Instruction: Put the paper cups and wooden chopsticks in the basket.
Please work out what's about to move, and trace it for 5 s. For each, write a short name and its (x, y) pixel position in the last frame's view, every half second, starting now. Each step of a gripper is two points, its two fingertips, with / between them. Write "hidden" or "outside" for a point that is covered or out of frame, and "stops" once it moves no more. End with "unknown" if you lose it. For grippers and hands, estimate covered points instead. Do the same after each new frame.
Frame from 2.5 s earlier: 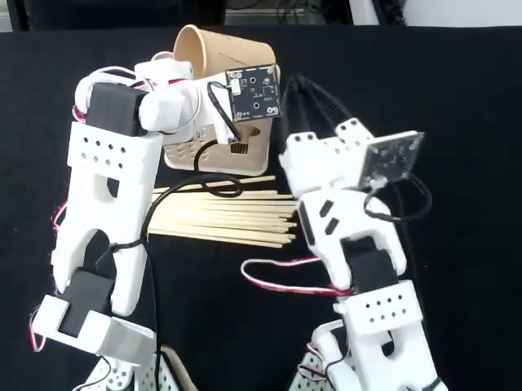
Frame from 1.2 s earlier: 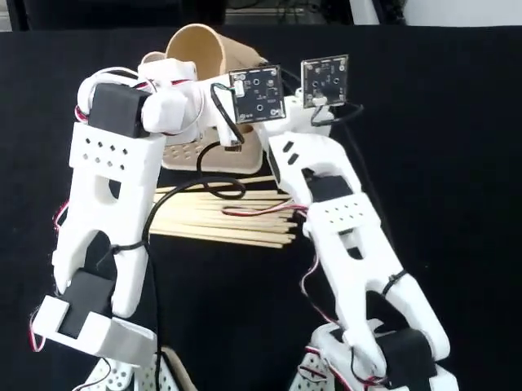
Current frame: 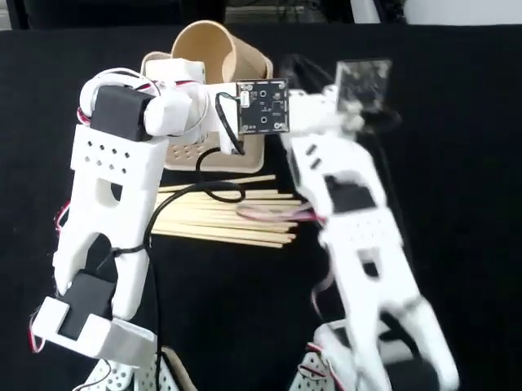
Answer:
brown paper cup: (217, 57) (217, 57) (214, 56) (210, 54) (215, 54) (219, 55) (223, 61) (233, 78) stops
left gripper: (196, 88)/(196, 80) (196, 88)/(196, 80) (195, 87)/(194, 79) (191, 82)/(189, 75) (195, 75)/(185, 67) (206, 49)/(178, 34) (203, 5)/(161, 4) (216, 15)/(177, 13) (182, 37)/(141, 34) (173, 115)/(137, 105) (163, 192)/(134, 175)
right gripper: (287, 59)/(294, 56) (260, 65)/(267, 61) (244, 69)/(250, 65) (248, 73)/(255, 69) (270, 77)/(277, 73) (291, 86)/(299, 84) (308, 109)/(315, 107) (312, 113)/(319, 110) (322, 131)/(329, 129) (342, 166)/(348, 163) (361, 201)/(367, 197)

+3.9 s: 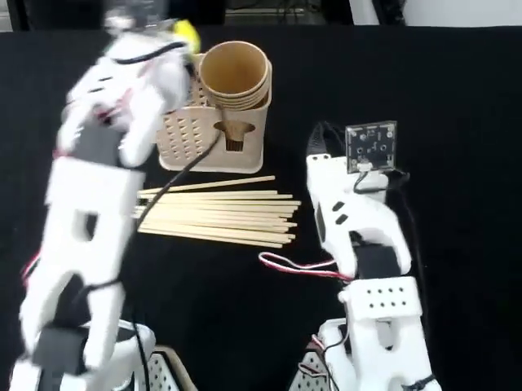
wooden chopstick: (211, 238) (211, 238) (211, 238) (211, 238) (211, 238) (211, 238) (211, 244) (211, 244) (188, 248) (134, 212) (69, 178)
left gripper: (184, 22)/(142, 20) (175, 99)/(138, 91) (165, 177)/(134, 161) (155, 254)/(130, 231) (179, 250)/(175, 220) (188, 248)/(188, 227) (193, 255)/(194, 237) (193, 246)/(194, 240) (181, 251)/(181, 245) (133, 217)/(128, 214) (72, 193)/(65, 194)
right gripper: (318, 124)/(325, 122) (338, 159)/(344, 156) (357, 194)/(363, 191) (377, 230)/(382, 225) (347, 236)/(352, 231) (346, 236)/(351, 231) (346, 241)/(351, 236) (346, 241)/(351, 236) (346, 241)/(351, 236) (326, 239)/(329, 232) (282, 258)/(284, 250)

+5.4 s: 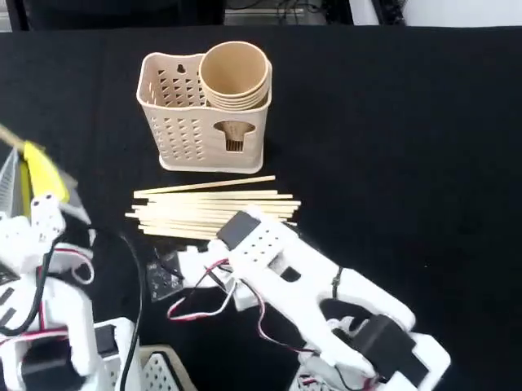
wooden chopstick: (20, 145) (127, 54) (144, 44) (145, 27) (158, 57) (162, 80) (163, 88) stops
wooden chopstick: (216, 229) (216, 229) (216, 229) (216, 229) (216, 229) (216, 229) (216, 229) (216, 229) (215, 230) (212, 235) (208, 236)
left gripper: (25, 142)/(17, 148) (130, 49)/(121, 52) (144, 34)/(136, 37) (145, 16)/(138, 18) (171, 54)/(154, 57) (157, 58)/(123, 65) (115, 85)/(80, 100) (62, 135)/(35, 160) (19, 176)/(0, 208) stops
right gripper: (224, 269)/(223, 259) (227, 270)/(226, 257) (233, 264)/(233, 245) (234, 262)/(234, 243) (234, 262)/(234, 243) (234, 262)/(234, 243) (230, 255)/(230, 234) (224, 243)/(224, 219) (219, 233)/(219, 208) (219, 236)/(220, 215) (219, 235)/(220, 219)

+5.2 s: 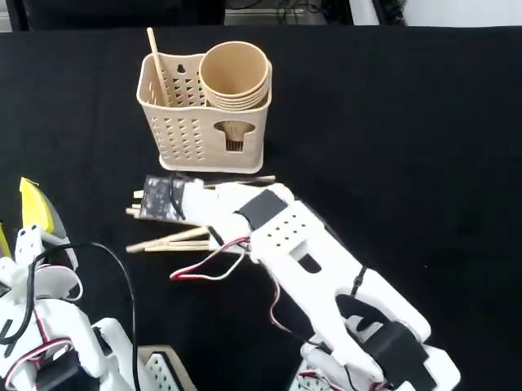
wooden chopstick: (206, 231) (204, 220) (210, 217) (215, 220) (228, 206) (226, 181) (219, 180) (213, 178) (212, 190) (234, 253) (243, 285)
wooden chopstick: (210, 223) (209, 213) (212, 209) (218, 212) (226, 201) (221, 178) (217, 175) (212, 171) (213, 181) (232, 248) (245, 266)
wooden chopstick: (210, 221) (208, 211) (212, 206) (218, 210) (226, 199) (221, 176) (217, 172) (212, 168) (213, 179) (232, 247) (244, 263)
wooden chopstick: (206, 218) (206, 210) (209, 207) (207, 215) (195, 234) (196, 233) (196, 233) (196, 233) (195, 233) (194, 235) (190, 237)
right gripper: (219, 229)/(221, 216) (219, 221)/(222, 209) (220, 218)/(224, 207) (225, 222)/(230, 211) (233, 210)/(237, 201) (231, 187)/(235, 178) (226, 183)/(230, 175) (221, 180)/(225, 171) (220, 190)/(223, 181) (232, 253)/(234, 245) (243, 282)/(242, 256)

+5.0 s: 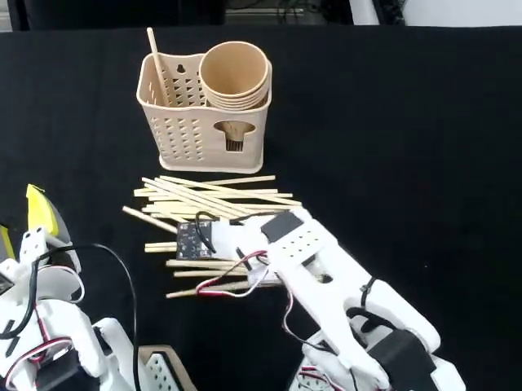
wooden chopstick: (243, 285) (243, 292) (244, 294) (245, 297) (246, 300) (275, 270) (348, 220) (422, 187) (434, 182) (439, 181) (439, 181)
left gripper: (29, 184)/(0, 213) (29, 185)/(0, 213) (30, 186)/(0, 213) (31, 187)/(0, 214) (32, 188)/(0, 215) (50, 192)/(15, 213) (133, 223)/(98, 216) (198, 292)/(193, 255) (209, 293)/(211, 259) (227, 290)/(230, 259) (232, 285)/(235, 265)
right gripper: (243, 282)/(242, 256) (234, 288)/(233, 260) (229, 293)/(228, 272) (231, 297)/(230, 283) (233, 302)/(233, 294) (259, 271)/(260, 265) (340, 215)/(345, 211) (417, 175)/(424, 174) (430, 171)/(437, 171) (436, 169)/(442, 169) (436, 170)/(442, 170)

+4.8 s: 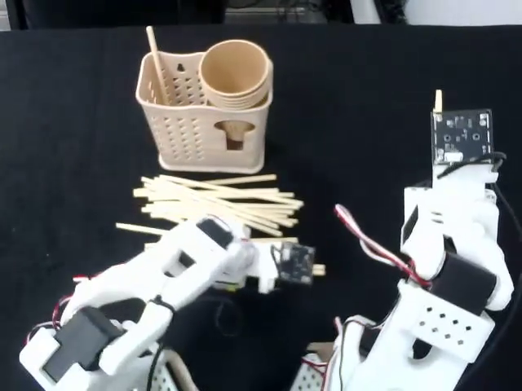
wooden chopstick: (246, 270) (245, 284) (244, 292) (244, 291) (241, 290) (233, 292) (231, 295) (231, 298) (226, 284) (215, 248) (204, 211)
wooden chopstick: (246, 266) (245, 280) (244, 285) (245, 285) (243, 286) (234, 288) (232, 291) (231, 294) (225, 288) (209, 266) (193, 245)
left gripper: (232, 285)/(235, 257) (233, 285)/(235, 276) (233, 300)/(237, 272) (256, 299)/(257, 274) (268, 298)/(269, 278) (264, 297)/(265, 289) (262, 303)/(264, 293) (264, 302)/(266, 294) (257, 285)/(257, 279) (236, 243)/(233, 238) (215, 201)/(209, 197)

